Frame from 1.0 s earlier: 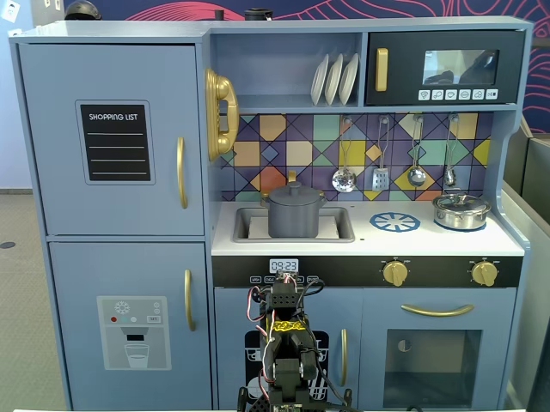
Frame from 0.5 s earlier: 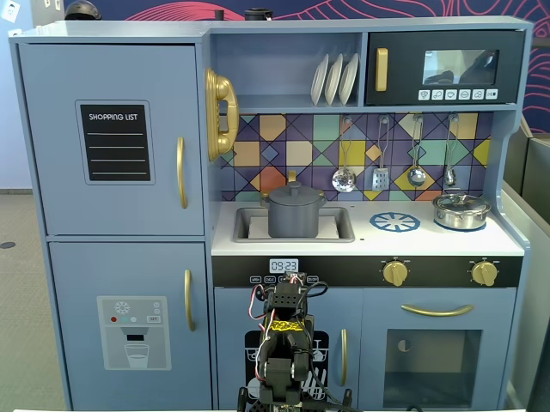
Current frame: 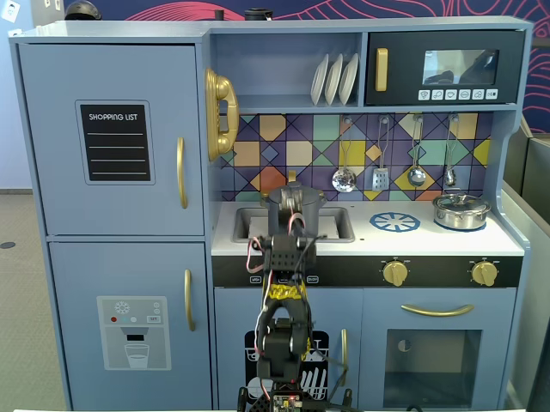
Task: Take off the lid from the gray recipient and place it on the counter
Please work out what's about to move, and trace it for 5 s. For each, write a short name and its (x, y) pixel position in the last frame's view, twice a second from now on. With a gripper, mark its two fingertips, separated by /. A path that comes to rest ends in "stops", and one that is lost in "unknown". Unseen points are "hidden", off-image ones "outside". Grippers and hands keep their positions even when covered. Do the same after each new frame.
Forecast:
gray pot lid: (294, 194) (294, 194) (294, 194) (299, 194) (326, 197) (353, 199) (378, 214) (383, 227) (385, 233) stops
black robot gripper: (287, 221)/(295, 221) (287, 209)/(298, 209) (288, 198)/(301, 198) (293, 188)/(308, 189) (320, 191)/(333, 192) (348, 194)/(358, 195) (372, 207)/(382, 209) (378, 219)/(388, 222) (357, 225)/(367, 227) (319, 227)/(328, 228) (287, 241)/(295, 241)

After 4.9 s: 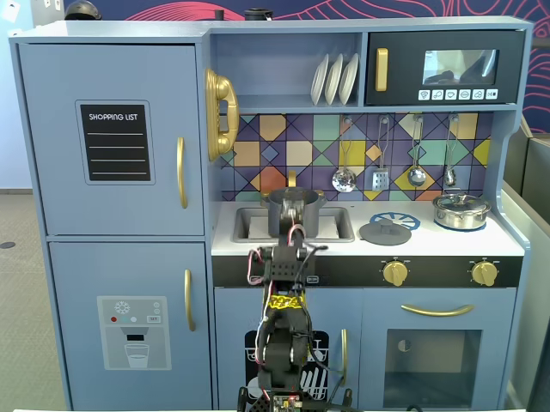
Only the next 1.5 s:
black robot gripper: (288, 228)/(297, 228) (285, 290)/(291, 290) (284, 296)/(290, 296) (284, 296)/(290, 296)

